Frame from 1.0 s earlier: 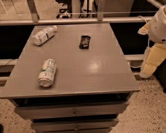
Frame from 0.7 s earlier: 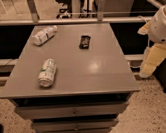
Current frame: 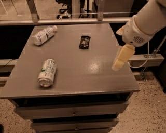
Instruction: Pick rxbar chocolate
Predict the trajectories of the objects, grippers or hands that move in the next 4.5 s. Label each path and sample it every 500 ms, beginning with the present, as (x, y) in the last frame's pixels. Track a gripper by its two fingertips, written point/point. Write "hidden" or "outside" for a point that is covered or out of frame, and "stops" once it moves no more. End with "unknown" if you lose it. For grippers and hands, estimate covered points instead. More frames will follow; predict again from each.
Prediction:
black rxbar chocolate bar: (85, 42) (85, 42) (85, 42) (85, 42) (85, 42) (84, 43) (83, 40) (81, 35) (81, 33) (84, 29)
robot gripper: (115, 69)/(117, 32) (102, 62)/(107, 31) (89, 56)/(97, 30) (81, 51)/(90, 30) (81, 50)/(90, 34) (82, 49)/(88, 37) (83, 42)/(86, 36) (84, 33)/(84, 31) (82, 26)/(81, 24) (83, 18)/(83, 16)

